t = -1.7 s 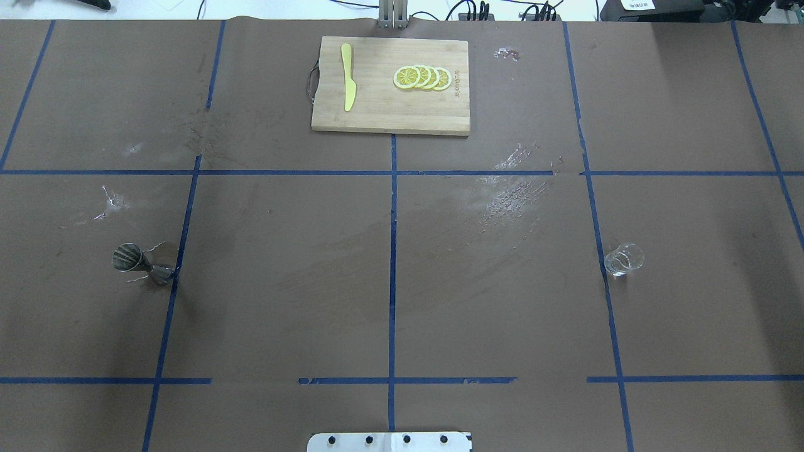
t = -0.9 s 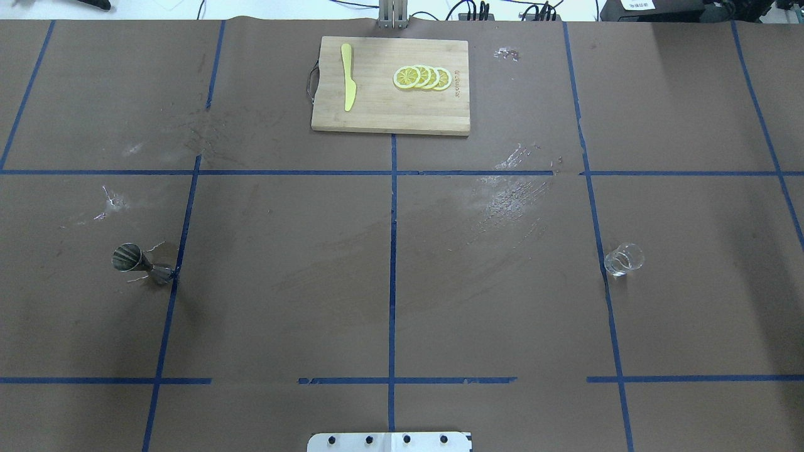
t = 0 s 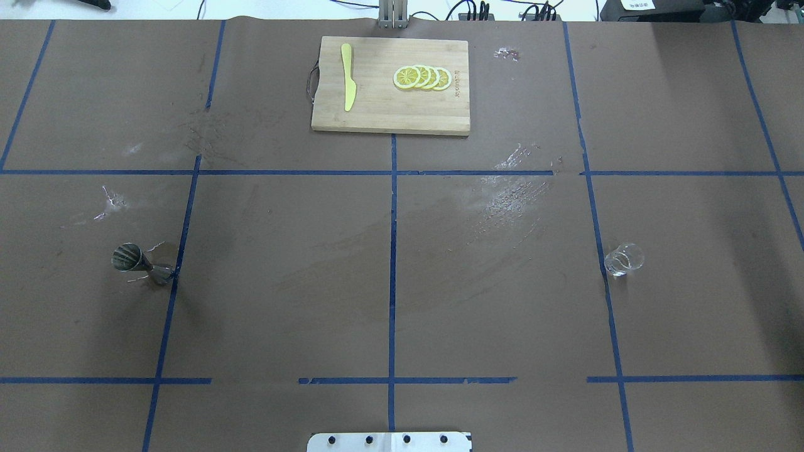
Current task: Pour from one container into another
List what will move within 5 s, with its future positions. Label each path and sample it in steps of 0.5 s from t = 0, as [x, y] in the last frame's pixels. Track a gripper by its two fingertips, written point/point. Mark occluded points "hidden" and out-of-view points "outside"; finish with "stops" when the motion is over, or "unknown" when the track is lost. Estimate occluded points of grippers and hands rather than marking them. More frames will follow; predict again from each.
robot's left gripper: outside outside outside [19, 114]/[62, 136] [59, 166]/[105, 184] [88, 213]/[137, 228] [99, 243]/[147, 258] [114, 255]/[161, 268] [132, 260]/[174, 271] [139, 260]/[170, 268] [143, 261]/[167, 267]

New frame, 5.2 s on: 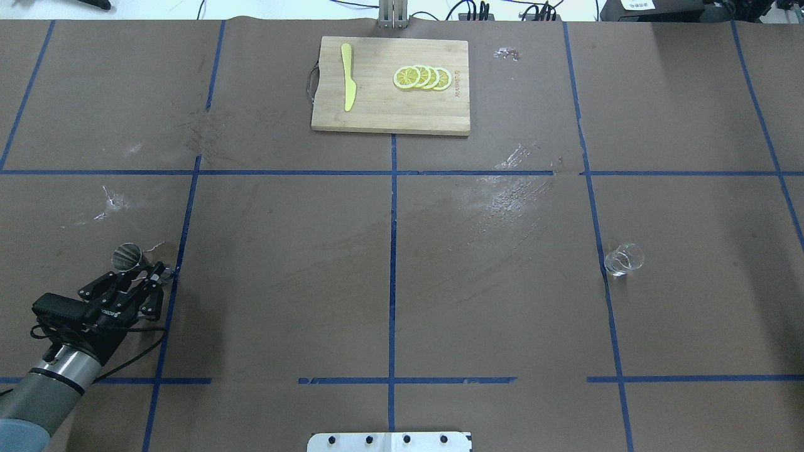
steel jigger: [142, 264] [142, 263] [138, 260] [161, 253] [186, 241] [283, 224] [370, 210] [395, 211] [402, 224] [392, 227] [391, 222]
robot's left gripper: [146, 261]/[164, 265] [150, 260]/[160, 263] [149, 255]/[159, 258] [171, 250]/[180, 256] [222, 234]/[228, 245] [310, 226]/[314, 237] [375, 211]/[379, 223] [401, 213]/[406, 224] [404, 226]/[407, 238] [392, 233]/[393, 245] [392, 228]/[393, 240]
robot's right gripper: outside outside outside outside outside outside outside [743, 166]/[793, 164] [685, 185]/[735, 181] [674, 202]/[723, 198] [636, 215]/[687, 213]

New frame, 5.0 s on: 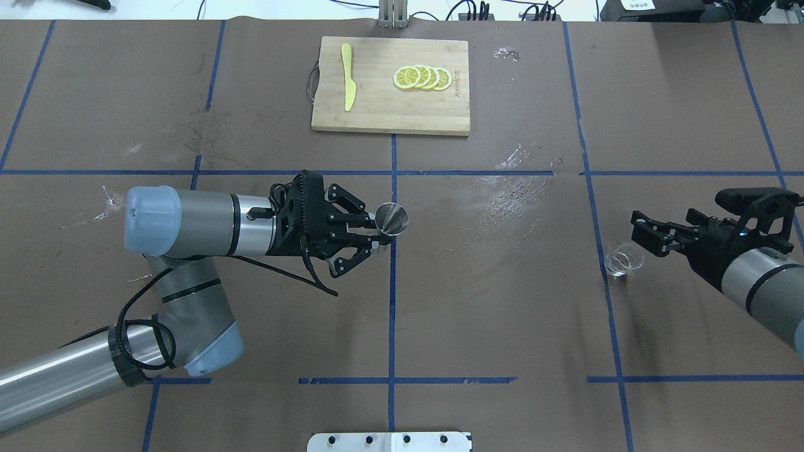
clear glass measuring cup: [624, 260] [624, 260] [624, 260] [624, 260] [624, 260] [624, 260] [624, 260] [625, 255] [625, 250] [616, 226] [601, 194]
robot's right gripper: [636, 215]/[687, 213] [626, 233]/[679, 231] [613, 246]/[664, 243] [613, 254]/[663, 251] [600, 259]/[648, 256] [600, 259]/[644, 256] [606, 257]/[640, 255] [610, 255]/[635, 253] [610, 250]/[636, 247] [613, 227]/[640, 219] [582, 196]/[609, 185]

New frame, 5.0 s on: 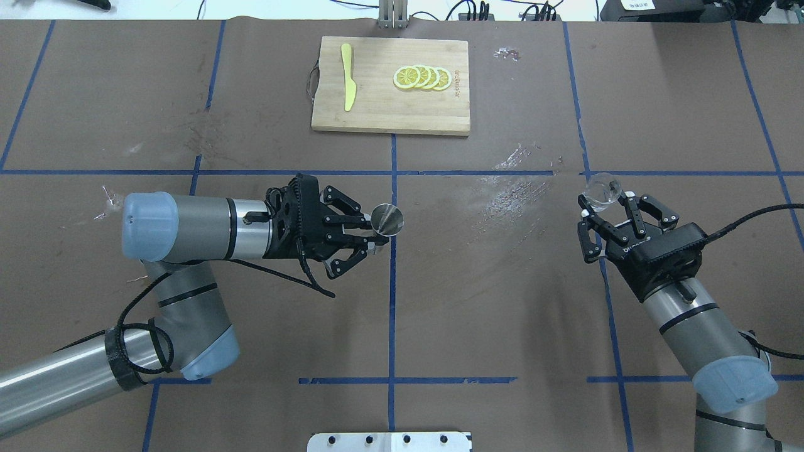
clear glass measuring cup: [601, 193] [533, 177] [477, 167] [447, 174] [428, 180] [424, 182] [418, 184] [416, 186] [417, 186] [421, 183] [423, 181]
robot's right gripper: [581, 195]/[609, 184] [525, 165]/[555, 150] [458, 171]/[488, 155] [430, 181]/[458, 163] [422, 184]/[447, 165] [421, 187]/[443, 167] [417, 190]/[436, 168] [419, 190]/[432, 168] [421, 188]/[432, 166] stops

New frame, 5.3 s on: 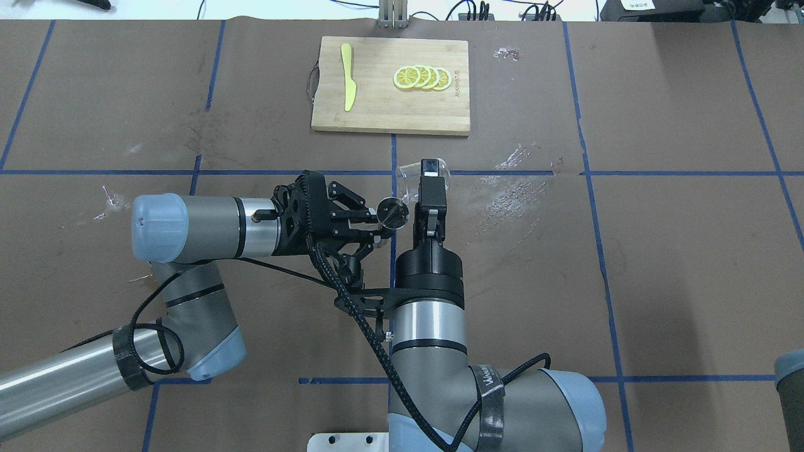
steel jigger: [391, 217] [391, 217] [391, 216] [389, 214] [384, 206] [361, 183] [295, 166] [213, 168] [132, 170] [106, 183] [106, 202]
clear glass measuring cup: [423, 181] [421, 179] [407, 172] [418, 161] [438, 146] [456, 121] [461, 116] stops
robot's left gripper: [392, 221]/[394, 233] [392, 221]/[394, 233] [392, 221]/[394, 232] [391, 220]/[394, 232] [389, 216]/[392, 228] [369, 187]/[372, 198] [303, 167]/[305, 178] [211, 176]/[213, 187] [131, 174]/[135, 184] [112, 183]/[118, 190] [113, 195]/[120, 200]
robot's right gripper: [426, 184]/[429, 161] [421, 179]/[423, 156] [405, 173]/[417, 148] [410, 173]/[436, 151] [433, 156]/[462, 136] [454, 131]/[482, 111] stops

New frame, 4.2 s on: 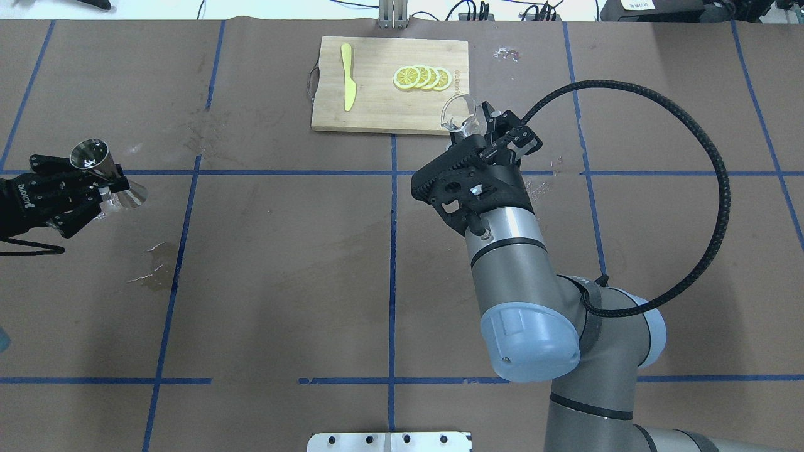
steel jigger: [107, 171] [106, 189] [106, 208] [106, 225] [112, 237] [118, 248] [129, 257] [134, 260] [138, 263] [143, 265] [146, 266]
robot's left gripper: [119, 173]/[124, 182] [116, 189]/[122, 196] [112, 199]/[120, 204] [119, 224]/[129, 227] [117, 234]/[127, 238] [127, 243]/[137, 247] [138, 254]/[147, 258] [144, 260]/[154, 263] [146, 261]/[155, 264] [153, 262]/[162, 265] [154, 262]/[163, 265]

